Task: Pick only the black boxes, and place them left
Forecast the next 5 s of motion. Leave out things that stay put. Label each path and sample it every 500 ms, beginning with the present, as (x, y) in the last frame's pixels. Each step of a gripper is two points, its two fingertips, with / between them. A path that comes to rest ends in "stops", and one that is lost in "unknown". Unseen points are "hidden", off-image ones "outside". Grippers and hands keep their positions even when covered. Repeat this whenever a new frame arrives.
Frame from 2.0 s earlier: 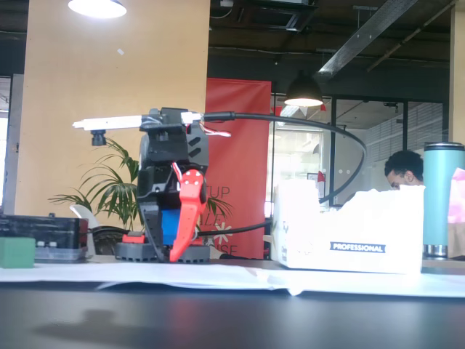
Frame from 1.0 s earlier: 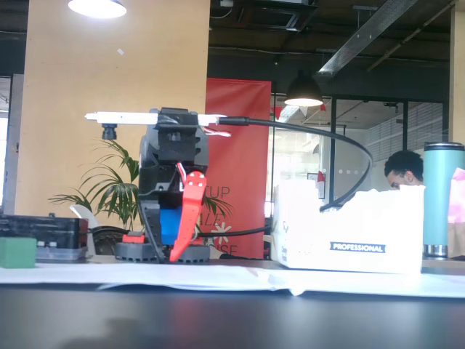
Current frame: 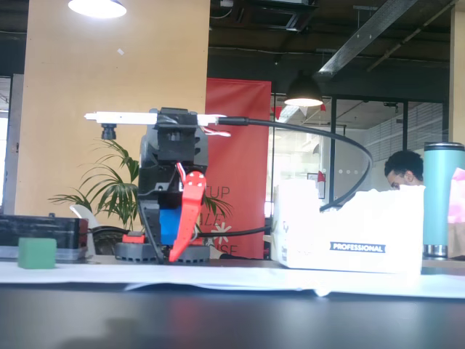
black and white box: hidden hidden hidden hidden hidden hidden (1, 233) (7, 233) (21, 234) (33, 236) (70, 222)
green block: (37, 253) (59, 254) (79, 255) (100, 255) (116, 256) (133, 257) (149, 257) (163, 258) (178, 258) (192, 258) (206, 259)
gripper: (164, 270)/(164, 270) (166, 258)/(166, 258) (171, 201)/(206, 201) (181, 86)/(263, 83) (149, 41)/(234, 52) (72, 59)/(174, 88) (10, 78)/(120, 112) outside/(90, 169) outside/(91, 220) outside/(91, 283) (28, 290)/(76, 297)

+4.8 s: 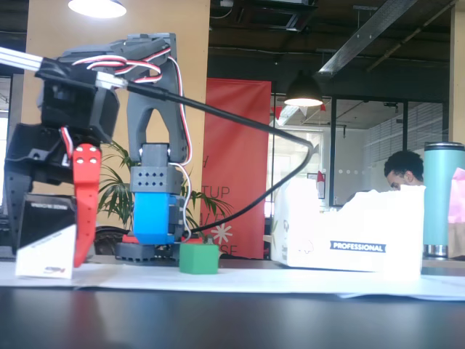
black and white box: (47, 236) (105, 202) (181, 149) (272, 87) (313, 86) (325, 128) (350, 206) (360, 231) stops
black and white box: hidden hidden hidden hidden hidden hidden hidden (0, 233) (9, 233) (24, 234) (46, 234)
green block: (199, 259) (216, 260) (234, 260) (254, 261) (275, 261) (295, 262) (315, 263) (339, 264) (358, 265) (377, 266) (398, 267)
yellow cube: hidden hidden hidden hidden (3, 253) (14, 253) (35, 254) (60, 255) (80, 256) (101, 256) (124, 257)
gripper: (18, 285)/(70, 293) (63, 275)/(108, 280) (161, 187)/(204, 184) (277, 112)/(313, 98) (323, 110)/(347, 93) (319, 157)/(346, 147) (340, 193)/(377, 189) (337, 176)/(399, 169) (286, 122)/(366, 107) (192, 95)/(289, 96) (108, 100)/(208, 116)

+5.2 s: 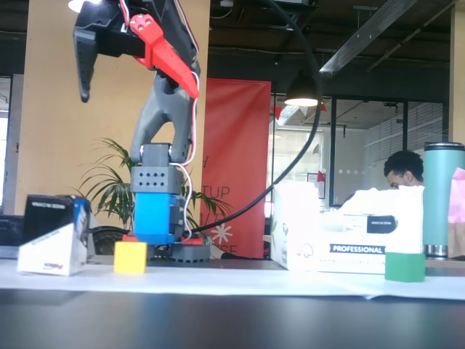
black and white box: (54, 235) (76, 236) (91, 236) (110, 237) (122, 238) (147, 238) (213, 213) (320, 171) (368, 140) (344, 152) (341, 199)
black and white box: hidden hidden hidden hidden (0, 233) (0, 234) (9, 234) (23, 235) (43, 235) (58, 235) (76, 236)
green block: (405, 267) (423, 268) (437, 268) (452, 269) (462, 269) (464, 270) hidden hidden hidden hidden hidden
yellow cube: (131, 257) (150, 258) (165, 259) (182, 260) (193, 260) (212, 260) (227, 261) (243, 261) (262, 262) (275, 262) (291, 263)
orange block: hidden hidden hidden (0, 261) (4, 262) (27, 262) (46, 263) (67, 264) (92, 265) (110, 265) (131, 266)
gripper: (93, 104)/(197, 121) (74, 103)/(185, 124) (65, 138)/(180, 157) (75, 186)/(190, 203) (96, 228)/(212, 239) (128, 275)/(209, 280) (196, 267)/(232, 266) (306, 222)/(343, 214) (358, 182)/(388, 174) (335, 181)/(358, 178) (311, 191)/(345, 192)

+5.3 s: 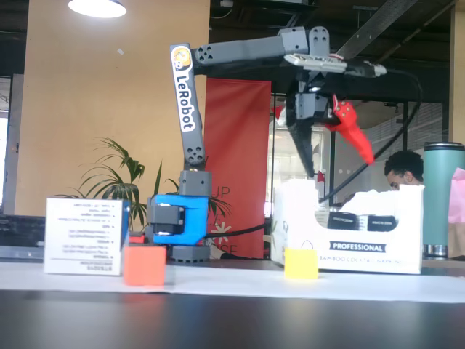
black and white box: (87, 236) (115, 237) (138, 238) (159, 239) (184, 240) (203, 241) (218, 241) (240, 241) (290, 211) (353, 140) (365, 118)
yellow cube: (301, 263) (327, 264) (347, 265) (365, 266) (387, 267) (404, 268) (417, 268) (434, 269) (454, 269) (464, 270) hidden
orange block: (145, 266) (178, 267) (203, 268) (228, 269) (257, 270) (278, 271) (295, 272) (318, 272) (343, 273) (367, 274) (392, 275)
yellow cube: hidden (1, 255) (11, 256) (33, 256) (58, 257) (77, 258) (93, 259) (113, 259) (136, 260) (159, 260) (180, 261)
gripper: (316, 180)/(374, 179) (354, 149)/(428, 132) (337, 142)/(426, 115) (302, 128)/(364, 84) (202, 177)/(208, 172) (189, 181)/(182, 159) (191, 228)/(179, 233) (231, 256)/(237, 270) (259, 254)/(265, 259) (339, 166)/(366, 152) (363, 130)/(389, 114)

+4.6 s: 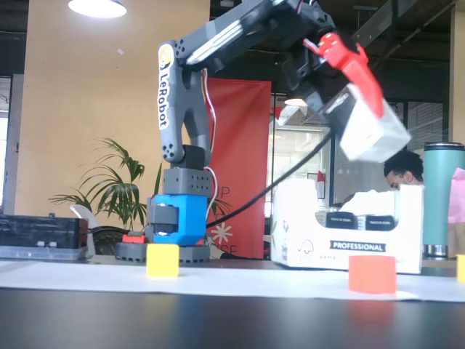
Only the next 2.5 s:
black and white box: (365, 124) (365, 116) (352, 168) (360, 209) (371, 227) (371, 227)
orange block: (372, 274) (397, 275) (420, 276) (442, 276) (463, 277) hidden
yellow cube: (163, 260) (185, 261) (204, 261) (224, 262) (245, 262) (271, 263)
gripper: (351, 153)/(380, 137) (358, 136)/(384, 122) (339, 183)/(368, 179) (339, 194)/(389, 190) (349, 127)/(404, 108) (303, 28)/(349, 25)

